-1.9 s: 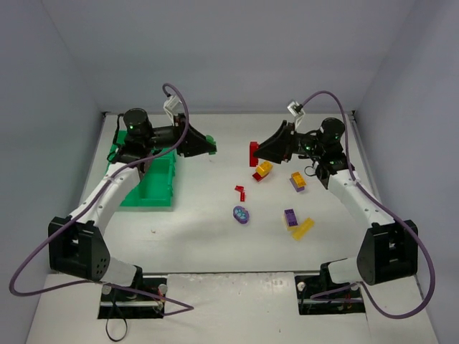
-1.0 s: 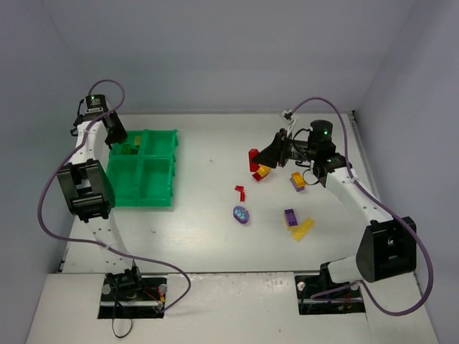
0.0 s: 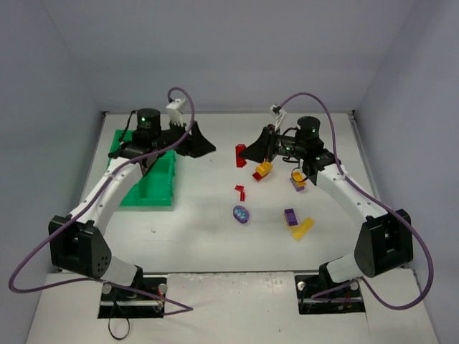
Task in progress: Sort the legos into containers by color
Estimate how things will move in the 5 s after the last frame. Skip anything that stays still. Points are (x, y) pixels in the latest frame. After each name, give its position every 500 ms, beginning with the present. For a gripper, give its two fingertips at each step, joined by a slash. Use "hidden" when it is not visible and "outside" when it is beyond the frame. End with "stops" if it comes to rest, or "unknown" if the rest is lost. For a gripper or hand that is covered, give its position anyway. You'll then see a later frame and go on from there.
red rectangular lego brick: (241, 156) (236, 149) (238, 147) (238, 145) (230, 141) hidden (159, 140) (156, 145) stops
robot's left gripper: (203, 142)/(215, 145) (230, 157)/(243, 165) (230, 145)/(244, 152) (241, 153)/(244, 154) (226, 147)/(230, 148) (168, 135)/(172, 134) (159, 140)/(169, 138) (176, 144)/(191, 144) (231, 188)/(247, 194) (240, 192)/(248, 194) (245, 195)/(246, 195)
robot's right gripper: (239, 155)/(241, 153) (234, 148)/(236, 147) (234, 147)/(237, 146) (235, 145)/(238, 144) (240, 141)/(253, 141) (264, 141)/(280, 144) (267, 150)/(284, 151) (271, 160)/(289, 161) (279, 167)/(298, 170) (284, 168)/(304, 171) (289, 168)/(309, 172)

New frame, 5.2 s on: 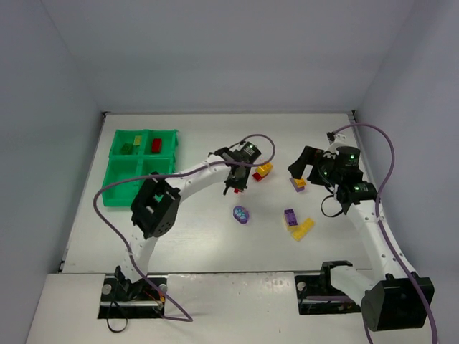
small narrow red lego: (237, 188) hidden hidden (168, 148) stops
small flat red lego: (239, 188) (239, 188) (239, 188) (239, 188) hidden hidden hidden hidden hidden (162, 140) (166, 150)
robot's left gripper: (240, 186)/(241, 186) (165, 123)/(166, 123) (159, 137)/(169, 136) (203, 149)/(220, 154) (232, 178)/(243, 190) (237, 181)/(243, 194) (241, 184)/(243, 190) (241, 187)/(241, 188) (175, 126)/(176, 126) (159, 134)/(169, 135) (155, 129)/(173, 128)
robot's right gripper: (290, 168)/(310, 172) (288, 169)/(308, 173) (287, 169)/(307, 173) (287, 169)/(307, 172) (287, 170)/(306, 173) (286, 172)/(305, 175) (286, 173)/(305, 176) (286, 173)/(305, 176) (286, 173)/(304, 177) (287, 173)/(306, 177) (270, 160)/(291, 158)

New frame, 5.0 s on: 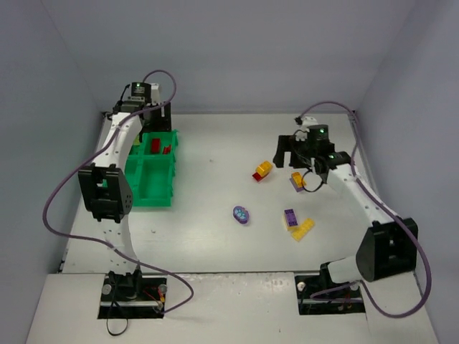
red rounded lego brick: (260, 173) (260, 173) (261, 174) (261, 175) (252, 163) (245, 159) (242, 160) (242, 161) (240, 161) (223, 155) (180, 127)
yellow oval lego with orange print: (264, 168) (264, 168) (264, 169) (264, 169) (256, 158) (250, 153) (249, 152) (248, 152) (251, 152) (264, 152) (268, 155)
robot's left gripper: (156, 129)/(173, 129) (167, 145)/(187, 144) (171, 158)/(190, 157) (175, 158)/(194, 158) (188, 162)/(205, 162) (215, 162)/(227, 165) (233, 160)/(241, 166) (244, 156)/(249, 162) (248, 159)/(250, 161) (230, 157)/(231, 159) (177, 119)/(182, 118)
robot's right gripper: (273, 160)/(294, 159) (257, 158)/(278, 159) (257, 163)/(272, 169) (260, 167)/(266, 170) (254, 161)/(259, 163) (251, 154)/(253, 154) (248, 154)/(248, 152) (248, 155)/(248, 153) (249, 155)/(249, 153) (263, 155)/(263, 154) (267, 158)/(269, 156)

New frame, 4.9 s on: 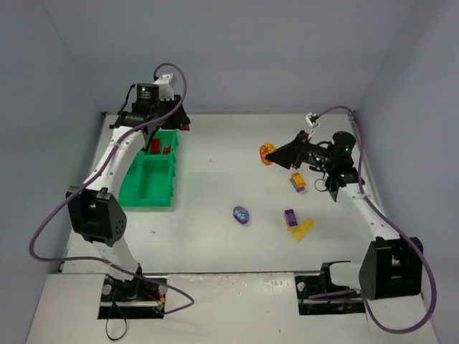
red rounded lego brick: (184, 125) (160, 137) (164, 147) (164, 147) (164, 147) (164, 147) (164, 147) (164, 147) (164, 147) (164, 147) hidden
yellow oval lego with orange print: (268, 154) (270, 160) (267, 163) (221, 167) (167, 173) (152, 185) (158, 191) hidden hidden hidden (158, 191)
purple oval lego with blue print: (241, 214) (241, 214) (241, 214) (241, 214) (241, 214) (241, 214) (241, 214) (241, 214) (234, 208) (222, 198) (166, 170)
robot's left gripper: (185, 119)/(190, 119) (161, 132)/(166, 131) (153, 132)/(168, 130) (135, 133)/(155, 129) (121, 175)/(143, 170) (122, 186)/(144, 181) (156, 186)/(178, 187) (223, 203)/(243, 210) (234, 216)/(254, 219) (234, 212)/(246, 213) (135, 159)/(147, 153)
robot's right gripper: (266, 156)/(268, 154) (269, 163)/(271, 161) (265, 166)/(267, 164) (216, 172)/(219, 169) (165, 175)/(169, 171) (149, 181)/(161, 169) (206, 149)/(223, 142) (282, 153)/(301, 154) (293, 163)/(312, 165) (291, 164)/(310, 166) (288, 165)/(306, 167)

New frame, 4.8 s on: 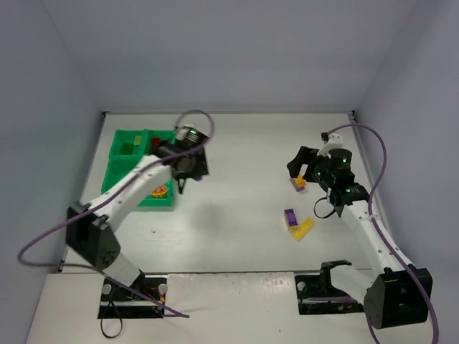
purple oval lego with blue print: (196, 173) (124, 167) (126, 175) stops
purple curved lego with wing print: (290, 217) (290, 217) (290, 217) (290, 217) (290, 217) (290, 217) (289, 217) (274, 202) (248, 171) (241, 157) (243, 154)
short yellow lego brick: (290, 221) (290, 221) (290, 221) (290, 221) (290, 221) (289, 221) (288, 221) (275, 206) (253, 175) (248, 159) (252, 156)
robot's left gripper: (191, 174)/(204, 172) (120, 171)/(131, 165) (115, 174)/(132, 163) (191, 164)/(211, 162) (268, 196)/(288, 200) (284, 217)/(299, 219) (287, 217)/(296, 218) (282, 215)/(287, 216) (241, 159)/(245, 158) (247, 154)/(247, 154) (248, 154)/(248, 154)
robot's right gripper: (289, 165)/(307, 167) (287, 165)/(305, 167) (288, 165)/(306, 166) (290, 164)/(309, 167) (313, 168)/(329, 175) (321, 173)/(336, 184) (319, 177)/(334, 187) (313, 178)/(327, 186) (285, 172)/(293, 173) (257, 166)/(259, 163) (252, 166)/(253, 161)

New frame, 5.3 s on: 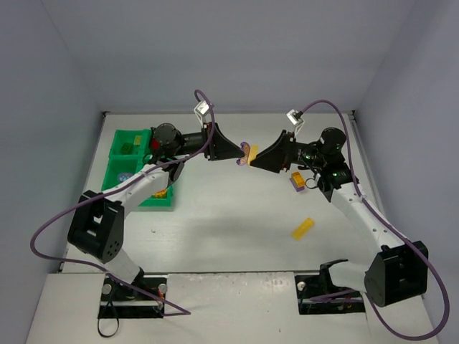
purple curved lego with wing print: (244, 153) (244, 153) (244, 153) (244, 153) (242, 153) (240, 153) (199, 155) (120, 164) (119, 181) stops
short yellow lego brick: (252, 156) (253, 155) (253, 154) (252, 153) (251, 153) (251, 153) (265, 147) (243, 161) (207, 159) (171, 162) (157, 172)
robot's left gripper: (249, 154)/(248, 154) (249, 153)/(249, 153) (250, 154)/(249, 154) (248, 155)/(249, 155) (250, 151)/(250, 152) (249, 150)/(249, 151) (204, 146)/(205, 145) (118, 162)/(122, 159) (104, 172)/(119, 162) (108, 161)/(127, 151) (110, 181)/(132, 173)
robot's right gripper: (250, 164)/(251, 161) (248, 164)/(249, 162) (248, 164)/(249, 162) (248, 163)/(250, 161) (247, 163)/(249, 161) (248, 162)/(249, 160) (265, 157)/(267, 155) (240, 170)/(243, 168) (205, 169)/(208, 167) (160, 169)/(163, 166) (155, 172)/(170, 162)

